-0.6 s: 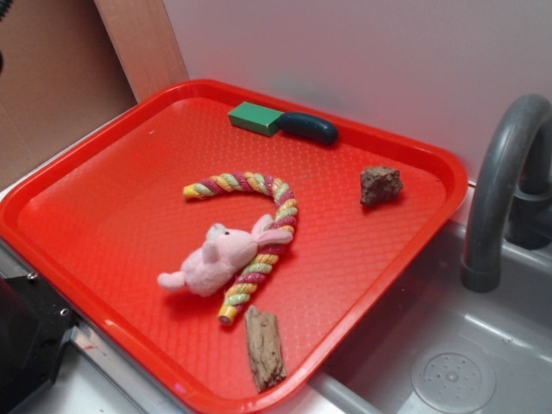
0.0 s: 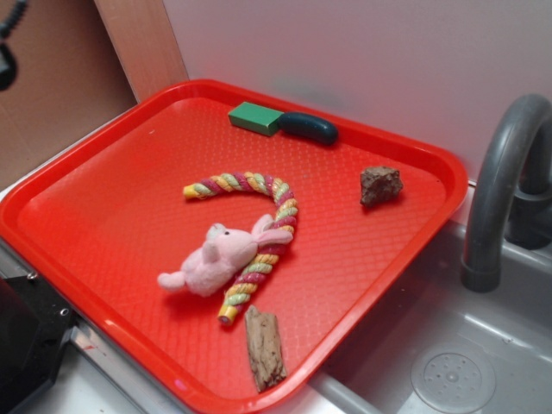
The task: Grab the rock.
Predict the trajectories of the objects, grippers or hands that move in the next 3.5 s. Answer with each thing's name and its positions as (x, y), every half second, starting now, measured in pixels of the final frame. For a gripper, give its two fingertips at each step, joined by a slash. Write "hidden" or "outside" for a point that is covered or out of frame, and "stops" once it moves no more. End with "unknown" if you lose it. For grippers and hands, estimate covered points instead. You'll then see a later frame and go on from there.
brown rock: (380, 185) (380, 185) (380, 185) (380, 185) (380, 185) (380, 185) (376, 184) (289, 158)
black robot gripper: outside outside (248, 177)/(179, 119) (307, 189)/(245, 134) (378, 212)/(328, 161) (399, 222)/(353, 176) (395, 217)/(357, 177) (314, 183)/(267, 147)

